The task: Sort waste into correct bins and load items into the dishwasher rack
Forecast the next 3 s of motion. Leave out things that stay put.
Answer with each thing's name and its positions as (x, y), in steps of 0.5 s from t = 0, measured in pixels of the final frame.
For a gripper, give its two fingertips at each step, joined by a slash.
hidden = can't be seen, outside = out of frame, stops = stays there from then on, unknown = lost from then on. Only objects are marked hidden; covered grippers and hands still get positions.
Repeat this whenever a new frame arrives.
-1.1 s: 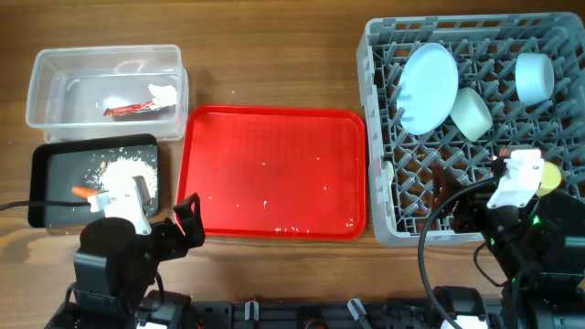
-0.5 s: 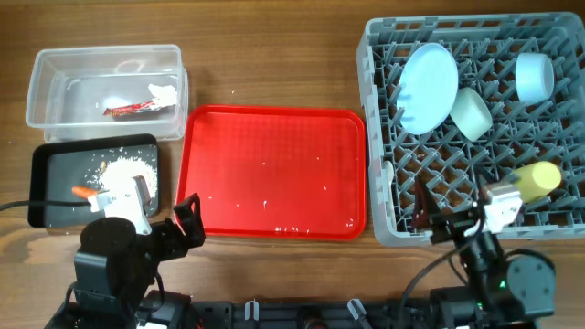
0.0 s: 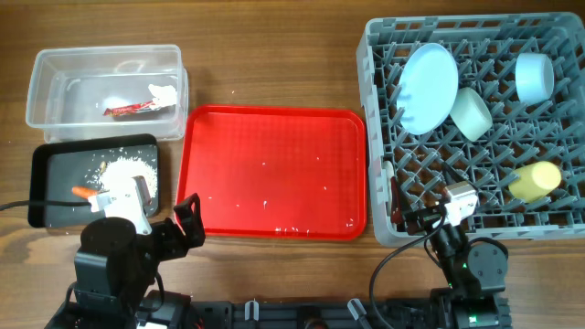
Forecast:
robot's left gripper: (146, 206)/(196, 197) (146, 206)/(196, 197) (143, 211)/(194, 201) (140, 170)/(185, 166) (150, 176)/(195, 172) stops

